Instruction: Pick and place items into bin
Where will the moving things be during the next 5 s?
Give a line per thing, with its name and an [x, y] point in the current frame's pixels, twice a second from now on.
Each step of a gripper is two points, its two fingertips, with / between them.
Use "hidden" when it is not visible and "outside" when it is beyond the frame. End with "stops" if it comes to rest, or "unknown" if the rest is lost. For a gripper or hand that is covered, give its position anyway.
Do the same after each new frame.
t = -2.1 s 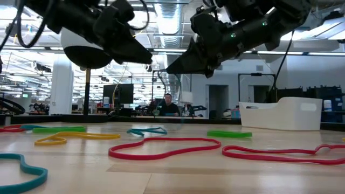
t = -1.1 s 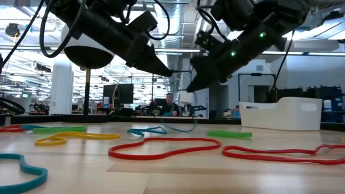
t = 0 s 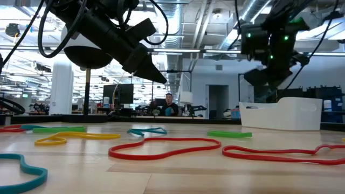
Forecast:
robot's left gripper: [162, 79]/[165, 82] [162, 79]/[165, 82] [162, 79]/[165, 82] [157, 69]/[158, 71] [108, 37]/[107, 34] [59, 75]/[54, 70] [35, 101]/[30, 99] [19, 116]/[9, 116] [19, 123]/[8, 125] [13, 122]/[1, 125] [18, 120]/[6, 121]
robot's right gripper: [272, 90]/[272, 90] [284, 119]/[284, 119] [280, 116]/[283, 113] [259, 90]/[264, 88] [243, 39]/[242, 43] [248, 73]/[245, 76] [244, 76]/[242, 80] [247, 77]/[244, 81] stops

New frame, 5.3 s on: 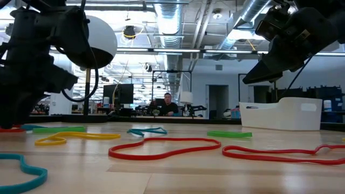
red rubber band: [11, 129] [11, 129] [17, 112] [83, 64] [111, 62] [153, 45] [159, 63] [169, 67] [163, 70] [166, 79] [203, 79]
teal rubber band: [33, 128] [33, 128] [42, 115] [74, 127] [77, 127] stops
robot's left gripper: [14, 127]/[2, 129] [9, 129]/[8, 130] [31, 82]/[31, 82] [87, 41]/[87, 41] [124, 33]/[124, 33] [159, 23]/[159, 23] [165, 42]/[165, 42] [166, 40]/[166, 40] [165, 40]/[165, 40] [163, 43]/[163, 43] [149, 50]/[149, 52]
robot's right gripper: [247, 78]/[244, 82] [248, 78]/[244, 82] [248, 79]/[245, 82] [247, 78]/[243, 82] [207, 30]/[207, 36] [179, 16]/[179, 23] [163, 30]/[166, 35] [164, 43]/[167, 46] [166, 48]/[166, 48] [167, 49]/[167, 49] [198, 63]/[198, 63]

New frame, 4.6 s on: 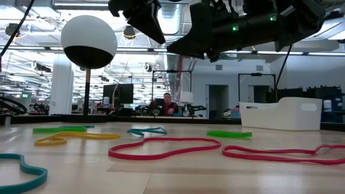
red rubber band: [168, 81] [212, 79] [267, 81] [280, 100] [278, 106] [274, 107] [269, 103] [271, 103] hidden hidden hidden
robot's left gripper: [163, 43]/[163, 44] [139, 52]/[138, 54] [99, 40]/[99, 41] [86, 44]/[87, 44] [81, 71]/[81, 71] [84, 88]/[85, 88] [87, 93]/[88, 93] [87, 94]/[88, 94] [87, 94]/[87, 94] [84, 95]/[84, 95] [82, 108]/[82, 109]
robot's right gripper: [168, 50]/[168, 50] [212, 54]/[212, 54] [273, 66]/[273, 66] [280, 89]/[280, 89] [277, 99]/[281, 98] [271, 101]/[276, 99] [262, 94]/[267, 91] [279, 101]/[284, 98] [276, 104]/[281, 101] [264, 102]/[269, 101] [238, 77]/[242, 77]

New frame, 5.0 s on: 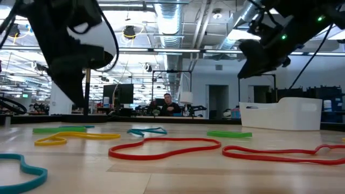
teal rubber band: [77, 127] [77, 127] [77, 127] [77, 127] [77, 127] [78, 126] [82, 124] [102, 115] [131, 102] [149, 94] [136, 96]
robot's left gripper: [82, 108]/[82, 109] [85, 121]/[86, 122] [90, 94]/[91, 93] [83, 117]/[85, 116] [86, 125]/[88, 125] [86, 126]/[87, 126] [85, 131]/[86, 131] [126, 97]/[126, 97] [143, 77]/[143, 77] [151, 67]/[151, 67] [150, 67]/[150, 67]
robot's right gripper: [238, 77]/[242, 77] [237, 75]/[241, 75] [238, 76]/[242, 76] [237, 76]/[242, 76] [237, 76]/[242, 76] [237, 76]/[242, 76] [237, 76]/[241, 76] [223, 67]/[227, 68] [179, 44]/[181, 51] [148, 63]/[153, 69] [149, 67]/[154, 70]

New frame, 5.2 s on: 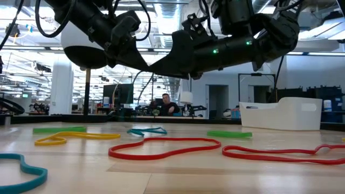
teal rubber band: [136, 97] [138, 99] [140, 100] [142, 101] [143, 99] [145, 101] [148, 103] [172, 103] [226, 99] [256, 94] hidden
robot's left gripper: [148, 70]/[148, 70] [148, 70]/[148, 70] [151, 66]/[151, 66] [146, 72]/[146, 72] [151, 65]/[151, 65] [151, 66]/[151, 66] [149, 69]/[149, 68] [146, 72]/[147, 70] [141, 78]/[142, 76] [138, 80]/[139, 79] [138, 80]/[139, 79]
robot's right gripper: [149, 69]/[154, 72] [150, 74]/[155, 76] [146, 67]/[151, 70] [149, 75]/[154, 77] [147, 71]/[152, 73] [149, 72]/[151, 73] [150, 75]/[150, 75] [169, 87]/[169, 87] [228, 51]/[228, 51] [261, 91]/[261, 91] [280, 110]/[280, 110]

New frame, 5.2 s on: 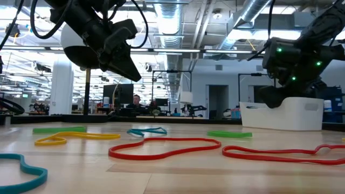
robot's left gripper: [138, 80]/[140, 79] [138, 80]/[139, 79] [138, 80]/[140, 79] [138, 80]/[139, 79] [136, 81]/[137, 79] [93, 102]/[93, 101] [78, 104]/[77, 103] [80, 104]/[79, 104] [75, 114]/[73, 114] [83, 111]/[82, 110] [85, 109]/[85, 109]
robot's right gripper: [279, 109]/[279, 109] [272, 109]/[275, 108] [259, 100]/[264, 100] [244, 95]/[248, 94] [218, 71]/[220, 73] stops

